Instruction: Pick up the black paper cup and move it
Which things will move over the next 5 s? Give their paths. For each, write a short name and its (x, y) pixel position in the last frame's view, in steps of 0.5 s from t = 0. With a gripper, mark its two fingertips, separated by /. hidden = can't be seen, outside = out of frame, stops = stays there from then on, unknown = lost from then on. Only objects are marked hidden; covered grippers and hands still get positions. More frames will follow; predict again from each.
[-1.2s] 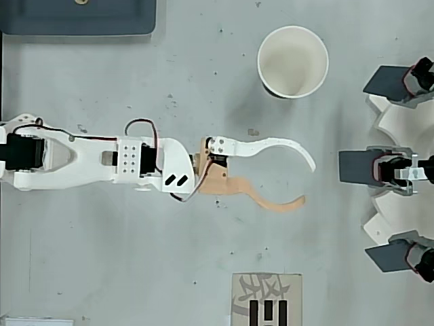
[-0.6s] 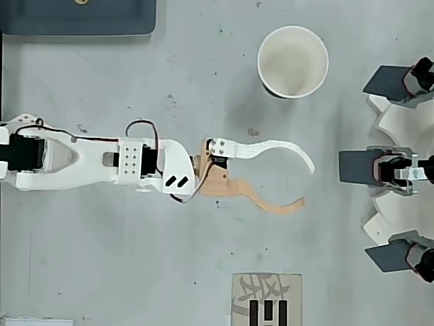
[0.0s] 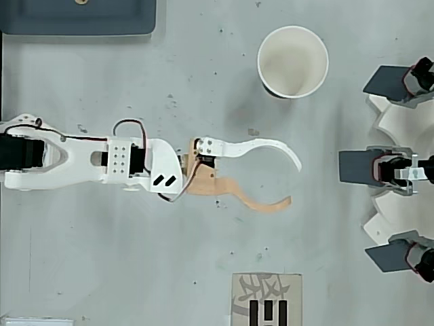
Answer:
gripper: (273, 175)/(273, 169) (250, 173)/(250, 167) (224, 172)/(225, 164) (208, 170)/(209, 151) (199, 160)/(199, 115) (210, 138)/(206, 89) (239, 122)/(231, 70) (262, 107)/(252, 55) (281, 97)/(269, 44) (293, 84)/(280, 32) (297, 79)/(285, 36)

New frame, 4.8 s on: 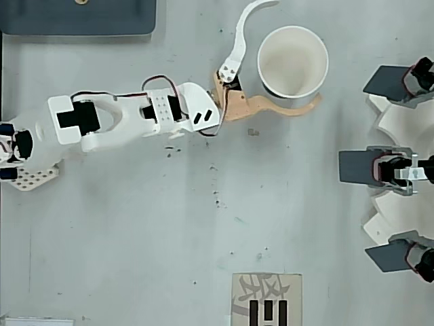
black paper cup with white interior: (292, 62) (292, 62) (294, 69) (295, 75) (282, 79) (258, 93) (238, 107) (224, 122) (222, 143) (241, 156) (262, 166)
gripper: (295, 79)/(282, 30) (298, 78)/(289, 45) (299, 78)/(294, 61) (298, 79)/(295, 69) (285, 83)/(282, 74) (261, 99)/(259, 90) (242, 113)/(240, 104) (229, 127)/(228, 118) (225, 148)/(224, 140) (244, 159)/(244, 150) (263, 167)/(263, 158)

